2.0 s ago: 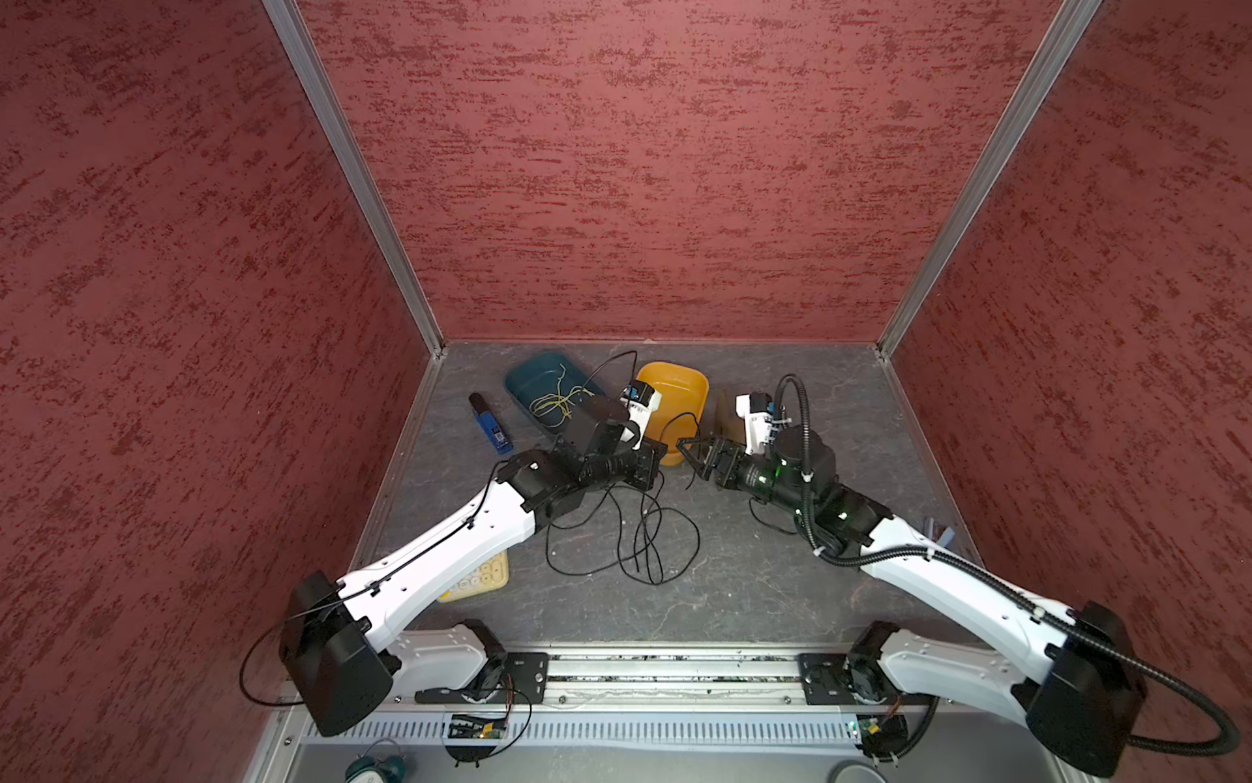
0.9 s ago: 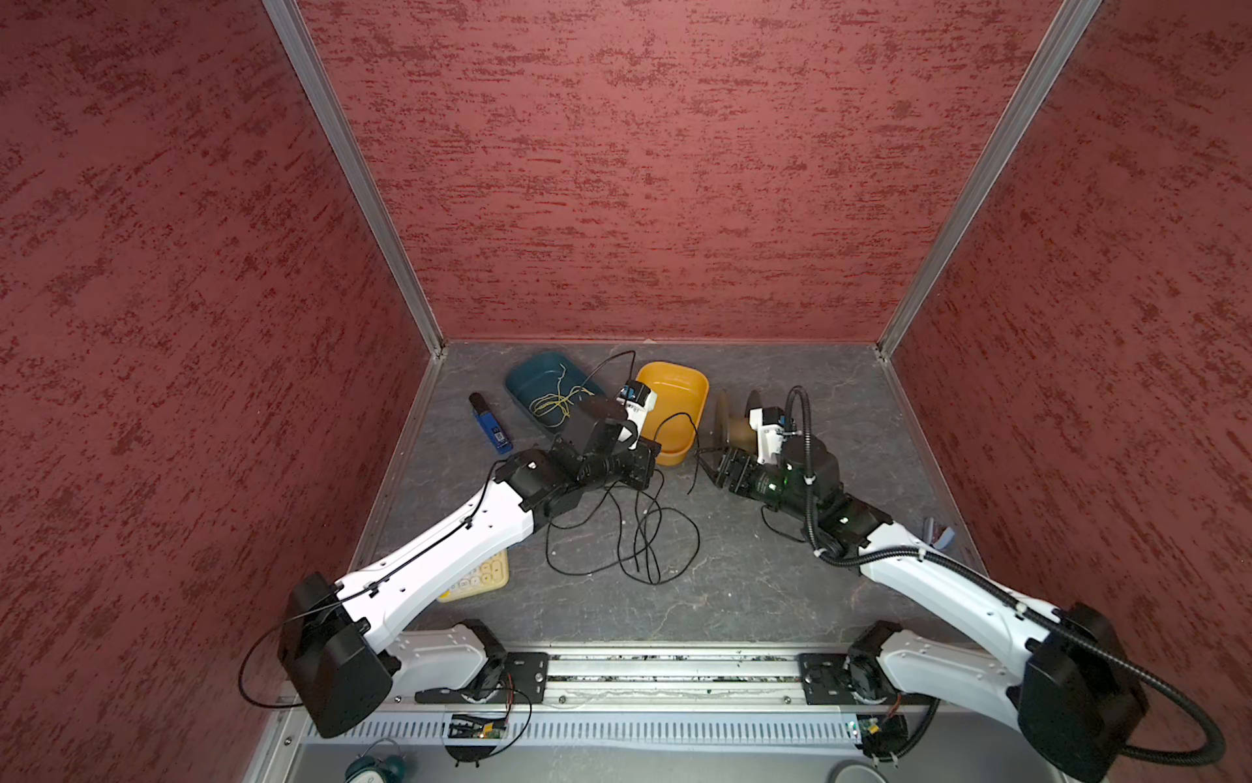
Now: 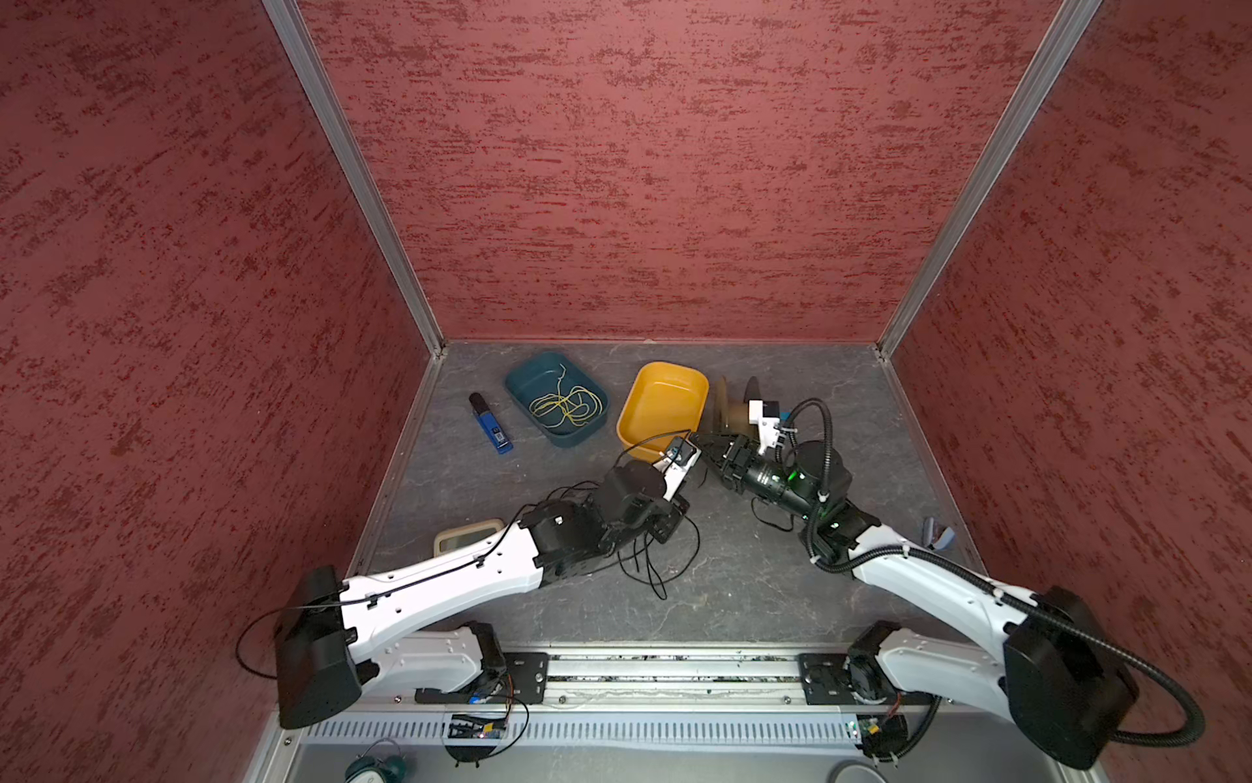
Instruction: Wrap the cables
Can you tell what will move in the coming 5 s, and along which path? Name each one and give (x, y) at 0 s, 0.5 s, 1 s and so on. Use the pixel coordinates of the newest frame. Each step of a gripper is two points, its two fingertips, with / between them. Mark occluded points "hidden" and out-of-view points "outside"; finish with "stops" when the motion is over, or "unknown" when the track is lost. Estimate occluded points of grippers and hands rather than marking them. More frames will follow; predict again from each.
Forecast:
black cable: (638, 517) (641, 523) (644, 534) stops
grey spool with brown core: (738, 423) (738, 423) (738, 423) (738, 424) (738, 429) (731, 432) (725, 435) (717, 440) (714, 444) (719, 437) (722, 426)
robot's left gripper: (682, 483)/(683, 484) (675, 477)/(703, 507) (672, 435)/(704, 458) (711, 425)/(736, 434) (721, 416)/(734, 421) (709, 409)/(721, 415) (705, 409)/(719, 415) (701, 406)/(719, 415) (703, 410)/(712, 414) (714, 402)/(716, 403) (718, 390)/(722, 392)
robot's right gripper: (691, 435)/(694, 445) (712, 453)/(712, 454) (755, 487)/(755, 488) (793, 509)/(794, 509) (795, 497)/(795, 497) (790, 492)/(791, 492) (782, 483)/(783, 484) (775, 474)/(775, 474) stops

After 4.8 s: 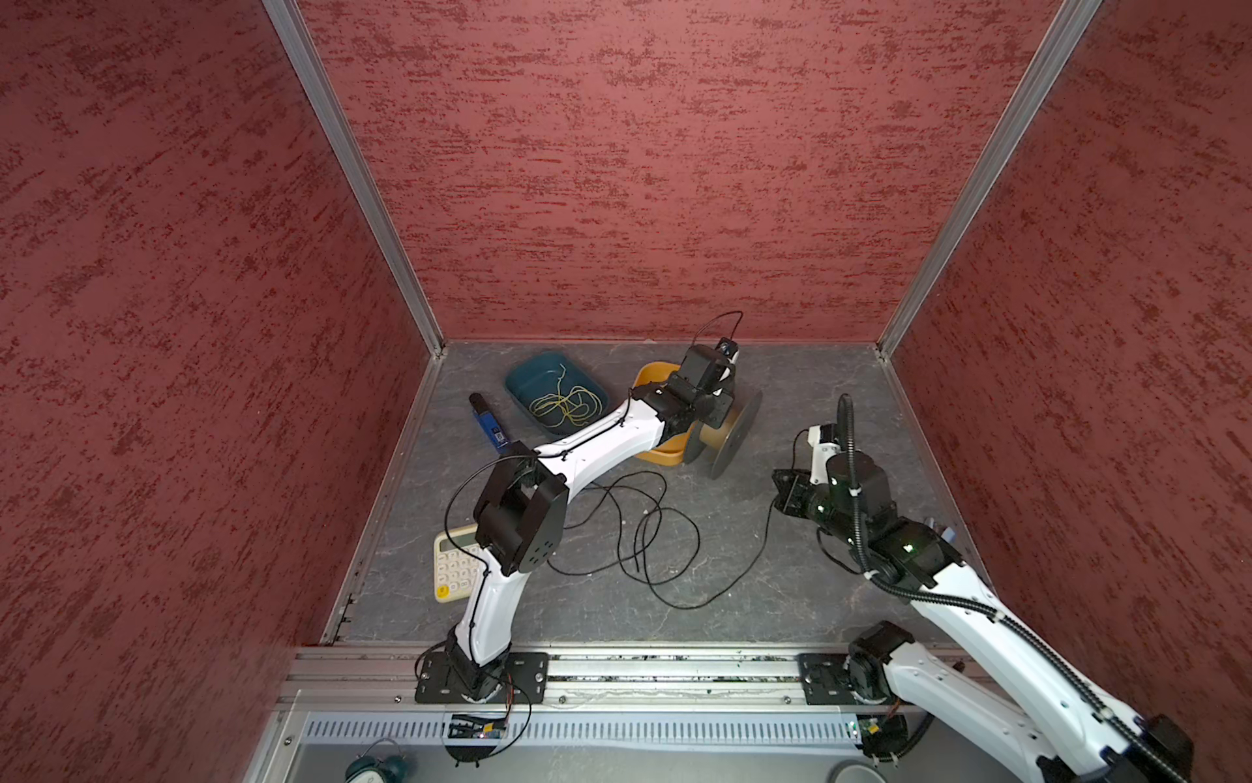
robot's left gripper: (718, 393)/(719, 394) (713, 383)/(729, 393) (700, 378)/(736, 400) (672, 373)/(706, 400) (707, 388)/(731, 428) (724, 389)/(735, 407) (727, 393)/(728, 394) (718, 395)/(720, 396) (717, 408)/(718, 409) (698, 421)/(703, 422) (693, 419)/(710, 426)
robot's right gripper: (773, 474)/(774, 474) (772, 475)/(773, 475) (764, 471)/(765, 471) (745, 441)/(746, 441) (720, 451)/(721, 450) (716, 454)/(716, 454) (742, 436)/(761, 432) (751, 466)/(778, 460) (749, 441)/(759, 439) (747, 428)/(748, 428) (752, 426)/(753, 426)

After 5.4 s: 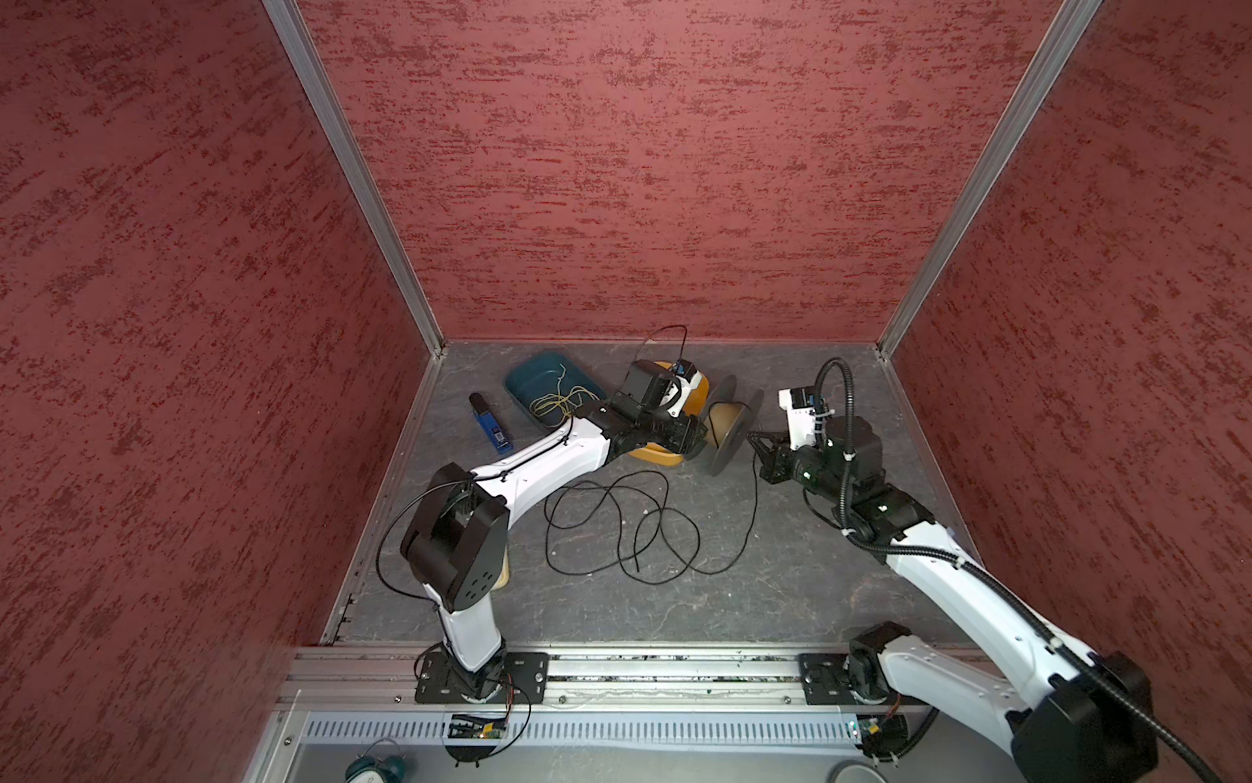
grey spool with brown core: (722, 423) (722, 423) (723, 423) (724, 425) (724, 429) (693, 408) (680, 417) (674, 422) (660, 424) (655, 410) (658, 378)
robot's left gripper: (685, 422)/(707, 433) (699, 407)/(716, 417) (702, 412)/(716, 420) (708, 410)/(713, 413) (709, 412)/(711, 413) (680, 386)/(683, 387) (663, 395)/(667, 396) (658, 397)/(661, 398) (636, 401)/(639, 402) (626, 388)/(629, 388) (625, 362)/(628, 361)
robot's right gripper: (747, 435)/(748, 435) (747, 434)/(747, 434) (746, 431)/(746, 431) (747, 428)/(747, 428) (746, 428)/(752, 427) (749, 460)/(776, 455) (739, 475)/(766, 470) (731, 456)/(751, 451) (735, 419)/(735, 418) (718, 442)/(719, 442) (707, 465)/(708, 464)

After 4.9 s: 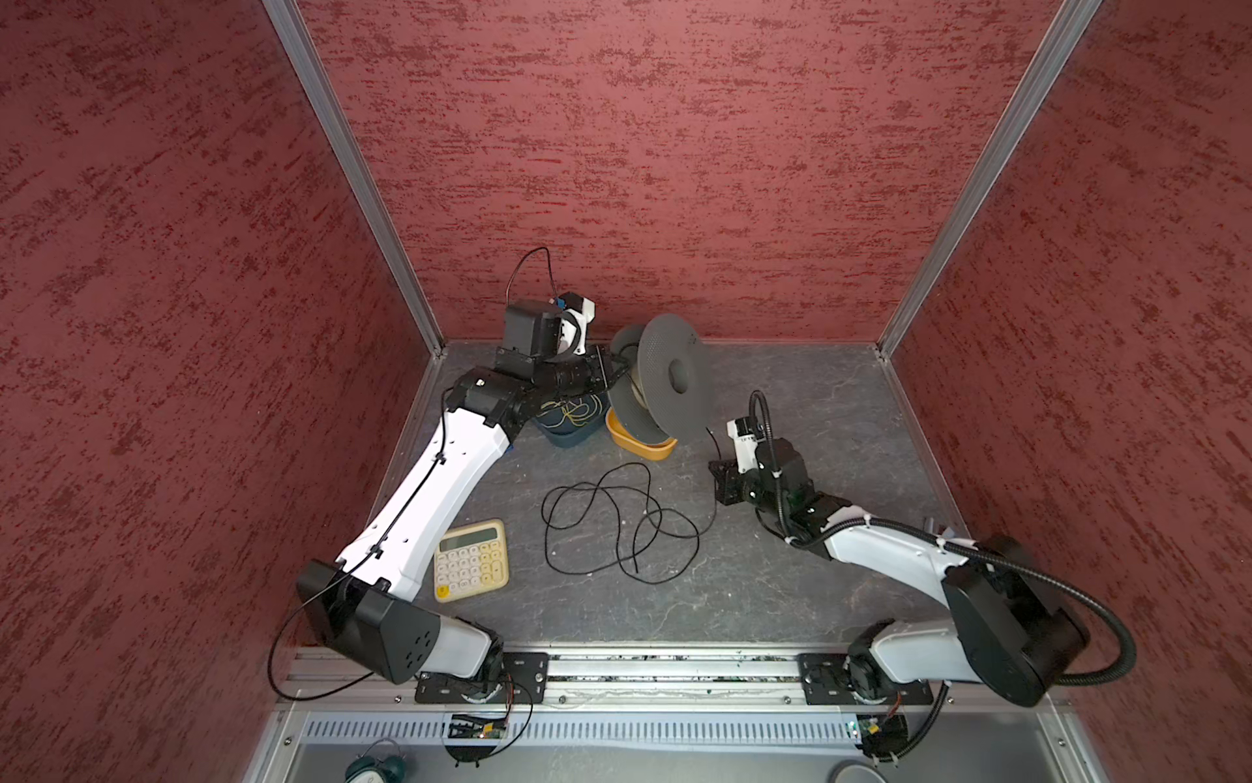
grey spool with brown core: (655, 380) (667, 372) (669, 390) (671, 407) (677, 415) (677, 417) (677, 422) (677, 427) (679, 429) (689, 385) (696, 358)
robot's left gripper: (626, 366)/(628, 365) (639, 361)/(641, 361) (649, 365)/(652, 365) (657, 378)/(660, 378) (671, 381)/(674, 382) (674, 383)/(677, 384) (678, 387)/(680, 389) (686, 395)/(688, 397) (677, 392)/(679, 393) (669, 338)/(671, 339) (675, 322)/(678, 322)
robot's right gripper: (710, 465)/(711, 465) (679, 474)/(680, 474) (645, 462)/(646, 462) (695, 433)/(696, 433) (711, 426)/(712, 425) (714, 413)/(715, 412) (730, 401)/(734, 399) (738, 402)/(739, 401) (733, 415)/(736, 414) (733, 439)/(747, 439) (709, 454)/(730, 448)

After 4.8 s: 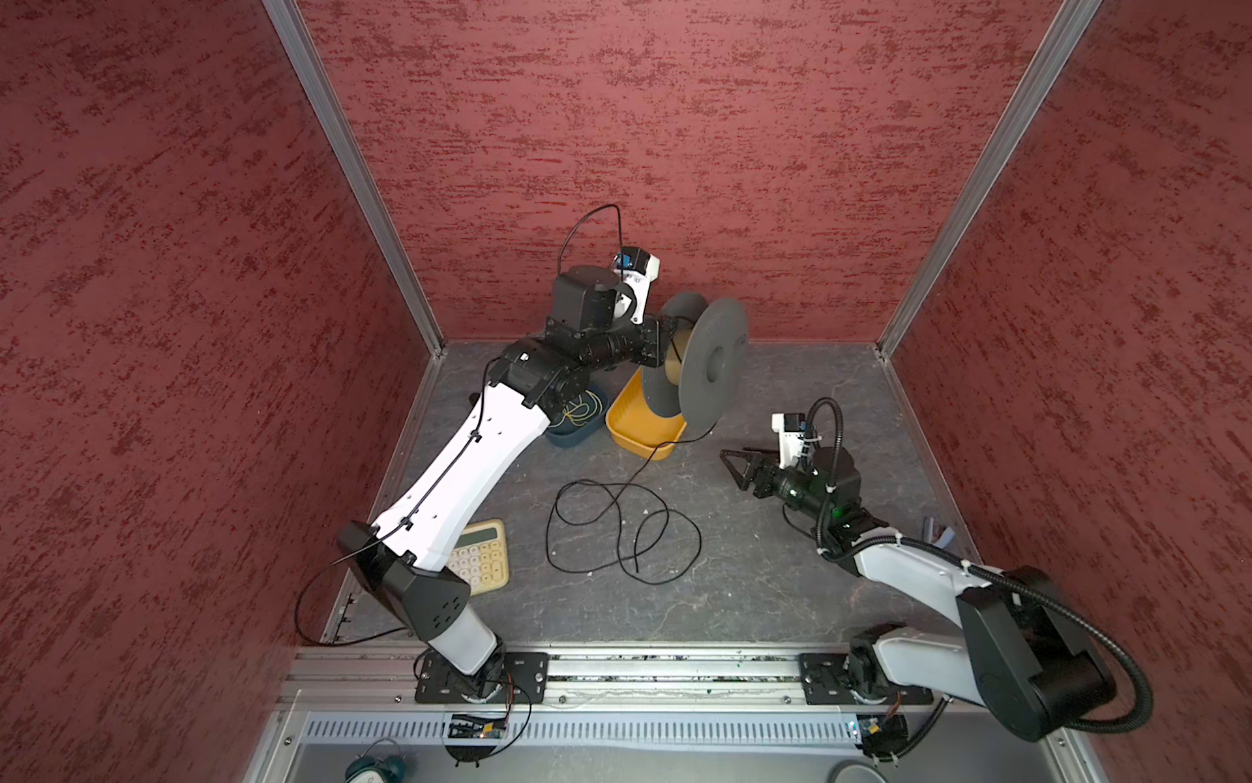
black cable: (632, 513) (632, 513) (632, 513) (631, 513) (629, 516) (629, 517) (637, 519) (643, 516) (662, 514) (692, 500) (714, 477)
grey spool with brown core: (694, 358) (698, 358) (694, 359) (686, 361) (664, 366) (659, 380) (669, 397) (671, 400) (670, 400) (675, 404) (677, 410)
robot's left gripper: (674, 323)/(677, 324) (677, 322)/(680, 323) (676, 327)/(679, 327) (663, 324)/(666, 324) (648, 316)/(651, 317) (646, 334)/(649, 335) (666, 354)/(669, 355) (677, 366)/(679, 367) (670, 368)/(673, 369) (671, 383)/(674, 384) (683, 383)/(686, 384)
robot's right gripper: (721, 453)/(741, 451) (687, 458)/(707, 453) (678, 433)/(692, 431) (680, 432)/(681, 432) (632, 455)/(633, 455) (640, 460)/(641, 460) (691, 445)/(692, 445) (708, 428)/(709, 427) (721, 406)/(724, 405) (738, 380)/(740, 380) (743, 375)/(745, 374)

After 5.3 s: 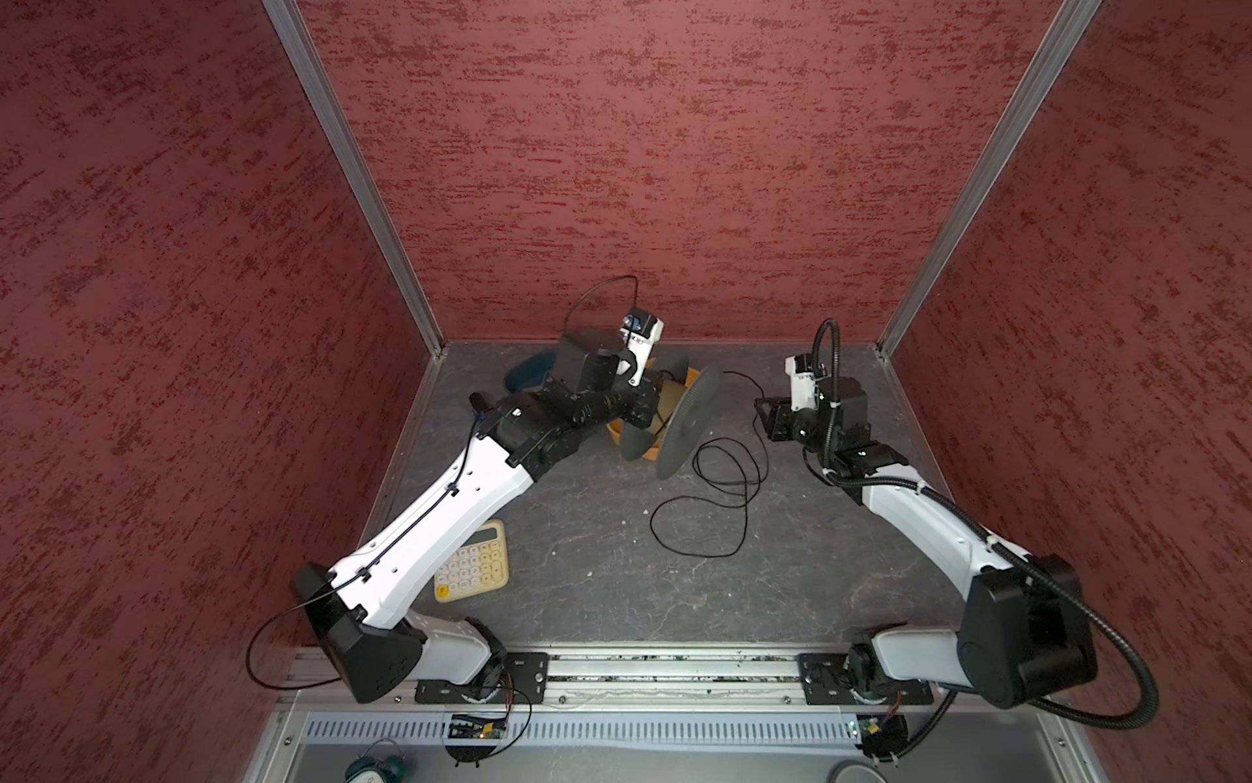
black cable: (716, 474) (716, 476) (716, 476) (712, 478) (696, 489) (689, 489) (689, 487) (694, 487) (706, 486) (722, 476) (732, 452)
grey spool with brown core: (669, 413) (683, 397) (681, 395) (671, 386) (650, 370) (651, 376) (644, 390) (658, 404) (662, 417) (669, 433) (675, 442)
robot's left gripper: (659, 376)/(662, 378) (660, 359)/(663, 360) (657, 357)/(659, 358) (644, 348)/(647, 348) (618, 343)/(621, 342) (624, 348)/(627, 347) (637, 357)/(640, 358) (658, 376)/(660, 377) (663, 393)/(665, 394) stops
robot's right gripper: (753, 402)/(766, 402) (746, 431)/(776, 424) (736, 429)/(757, 418) (716, 431)/(719, 430) (690, 460)/(691, 460) (658, 487)/(658, 487) (667, 459)/(667, 459) (696, 428)/(697, 428) (706, 407)/(710, 406) (730, 384)/(738, 382) (723, 414)/(737, 410)

